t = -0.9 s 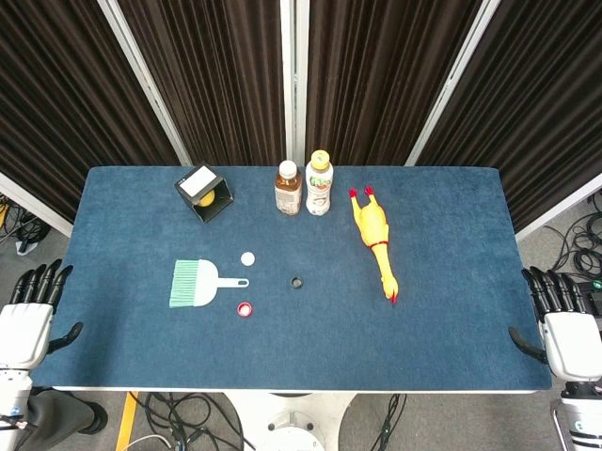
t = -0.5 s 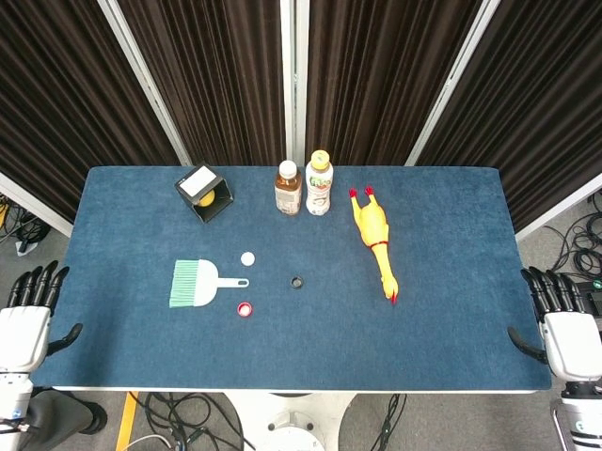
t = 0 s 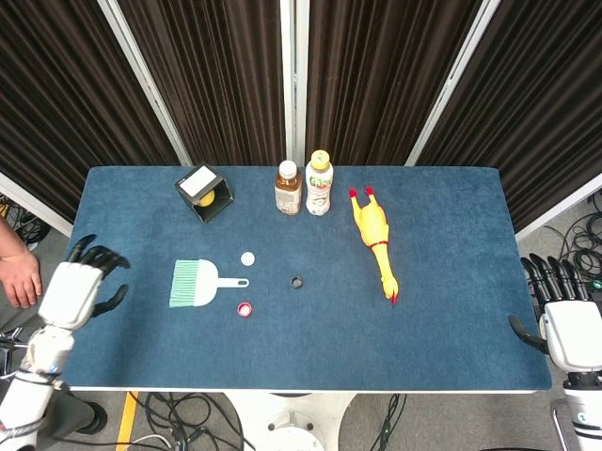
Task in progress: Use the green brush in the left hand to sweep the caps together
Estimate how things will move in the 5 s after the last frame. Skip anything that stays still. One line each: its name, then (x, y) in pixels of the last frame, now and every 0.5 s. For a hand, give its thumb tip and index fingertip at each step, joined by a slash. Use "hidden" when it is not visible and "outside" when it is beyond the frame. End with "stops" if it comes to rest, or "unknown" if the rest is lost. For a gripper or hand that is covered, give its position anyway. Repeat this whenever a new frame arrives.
green hand brush: (202, 283) (202, 283) (202, 283) (202, 283) (202, 283) (203, 284) (204, 287) (206, 290) (210, 286) (218, 276) (224, 256)
left robot hand: (126, 287)/(128, 265) (170, 281)/(177, 256) (205, 276)/(213, 252) (224, 279)/(229, 257) (230, 283)/(234, 263) (233, 287)/(239, 267) (234, 289)/(241, 269) (235, 289)/(242, 270) (235, 286)/(242, 267) (231, 274)/(237, 252) (241, 254)/(244, 234)
right robot hand: (511, 318)/(523, 259) (515, 318)/(528, 260) (520, 319)/(534, 261) (525, 319)/(540, 261) (528, 319)/(544, 261) (530, 321)/(548, 262) (534, 322)/(553, 264) (535, 322)/(555, 265) stops

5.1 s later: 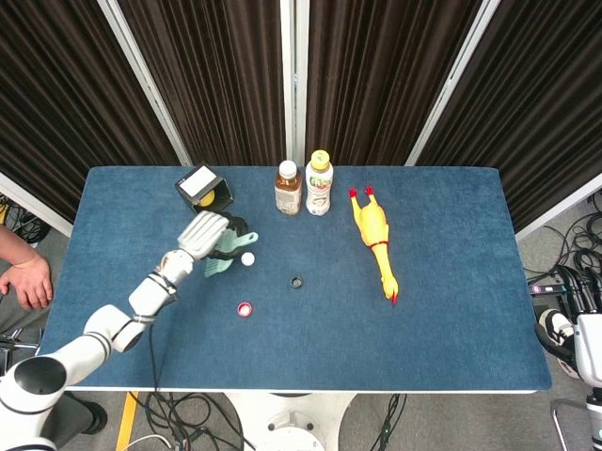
green hand brush: (226, 252) (257, 266) (288, 284) (272, 277) (224, 284) (240, 300) (266, 293) (293, 270) (260, 250) (193, 272) (210, 284)
white bottle cap: (247, 258) hidden hidden hidden (286, 281) (286, 281) (286, 281) hidden (286, 281) stops
red bottle cap: (245, 309) (245, 309) (245, 309) (245, 309) (245, 309) (245, 309) hidden (284, 295) stops
left robot hand: (243, 250)/(245, 230) (275, 268)/(284, 249) (305, 289)/(317, 271) (288, 279)/(296, 258) (237, 279)/(239, 257) (253, 295)/(253, 274) (280, 289)/(281, 269) (306, 268)/(308, 246) (274, 249)/(277, 228) (215, 274)/(222, 258) (229, 289)/(248, 253)
right robot hand: (537, 326)/(559, 268) (542, 328)/(565, 270) (543, 328)/(567, 270) (537, 322)/(559, 263) (522, 314)/(536, 256) (526, 315)/(540, 255) (533, 316)/(549, 256) (540, 316)/(559, 255) (538, 314)/(556, 255) (528, 317)/(545, 258) (537, 320)/(555, 262)

